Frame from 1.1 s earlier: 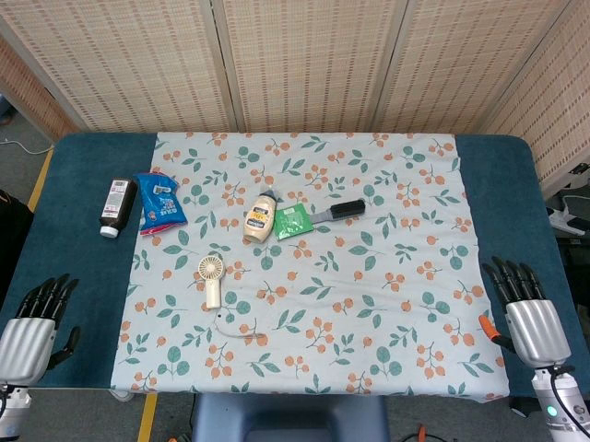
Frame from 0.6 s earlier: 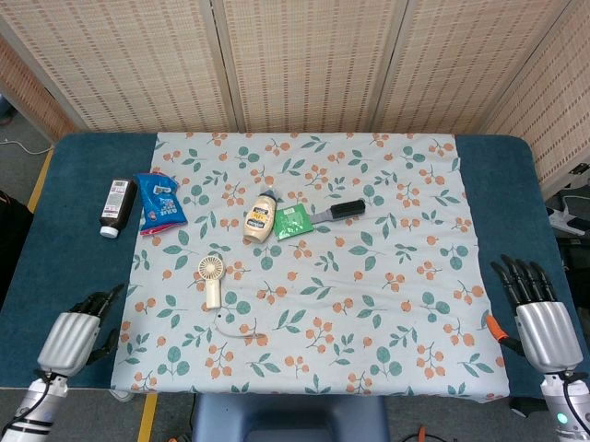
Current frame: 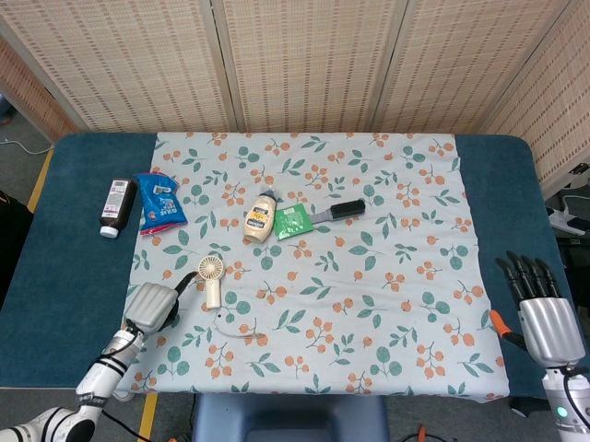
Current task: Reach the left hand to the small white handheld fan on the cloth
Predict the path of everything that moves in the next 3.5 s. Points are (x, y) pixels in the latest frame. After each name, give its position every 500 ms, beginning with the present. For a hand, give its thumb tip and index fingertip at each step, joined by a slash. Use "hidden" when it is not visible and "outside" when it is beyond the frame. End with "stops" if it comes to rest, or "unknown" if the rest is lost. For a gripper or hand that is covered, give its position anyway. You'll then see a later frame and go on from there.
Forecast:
left robot hand: (176, 305)/(196, 273) (185, 312)/(206, 282) (184, 312)/(205, 281) (187, 312)/(207, 282) (188, 313)/(209, 281) (188, 314)/(210, 282) (187, 315)/(210, 282) (185, 303)/(207, 269)

